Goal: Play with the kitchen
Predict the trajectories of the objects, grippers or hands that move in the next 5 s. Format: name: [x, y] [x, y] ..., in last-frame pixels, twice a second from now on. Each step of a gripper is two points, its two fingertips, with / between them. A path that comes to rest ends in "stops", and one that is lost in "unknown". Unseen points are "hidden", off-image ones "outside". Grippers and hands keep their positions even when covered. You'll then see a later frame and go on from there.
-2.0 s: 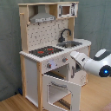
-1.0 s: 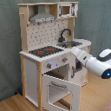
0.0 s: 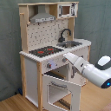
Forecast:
gripper: [66, 55]/[71, 61] [63, 57]/[68, 63] [59, 62]/[63, 67] [55, 68]/[60, 73] [53, 75]/[57, 80] [53, 80]/[57, 86] [54, 82]/[57, 90] [55, 84]/[58, 93] [55, 87]/[58, 97] [57, 91]/[60, 101] [60, 92]/[62, 103]

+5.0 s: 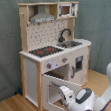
white oven door with window: [61, 97] [61, 97] [62, 95] [63, 94] [62, 91] [61, 88] [58, 86] [57, 85] [56, 85] stops
gripper: [60, 92]/[62, 103] [61, 92]/[64, 102] [65, 91]/[68, 101] [68, 89]/[71, 99] [71, 85]/[73, 94] [72, 79]/[74, 88] [71, 73]/[72, 82] [68, 71]/[69, 79] [65, 72]/[66, 81] [66, 72]/[68, 81] [67, 72]/[70, 80]

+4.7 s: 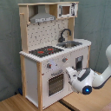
gripper: [66, 72]/[69, 81] [67, 71]/[70, 79] [67, 70]/[72, 77] [67, 68]/[73, 74] [67, 65]/[73, 71] [65, 63]/[72, 67] [66, 63]/[73, 66] [68, 64]/[75, 66] [68, 61]/[74, 64] [67, 59]/[73, 63] [67, 59]/[72, 64]

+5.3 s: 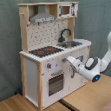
gripper: [67, 59]/[71, 64] [66, 58]/[69, 64] [65, 58]/[67, 63] [65, 57]/[66, 63] [64, 57]/[65, 64] [64, 59]/[65, 62] [64, 60]/[64, 60] stops

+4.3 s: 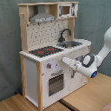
gripper: [64, 60]/[64, 60] [64, 60]/[64, 60] [64, 60]/[64, 60] [64, 60]/[64, 60] [64, 60]/[64, 60] [62, 61]/[68, 59] [62, 63]/[68, 62] [62, 65]/[68, 64] [64, 66]/[70, 66] [66, 69]/[73, 69] [68, 69]/[74, 69]

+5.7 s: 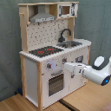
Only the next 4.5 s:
gripper: [64, 62]/[71, 62] [60, 64]/[67, 63] [57, 64]/[65, 62] [55, 66]/[63, 63] [52, 66]/[60, 63] [50, 67]/[57, 63] [46, 67]/[54, 63] [44, 69]/[51, 65] [47, 66]/[47, 66] [48, 66]/[48, 66]

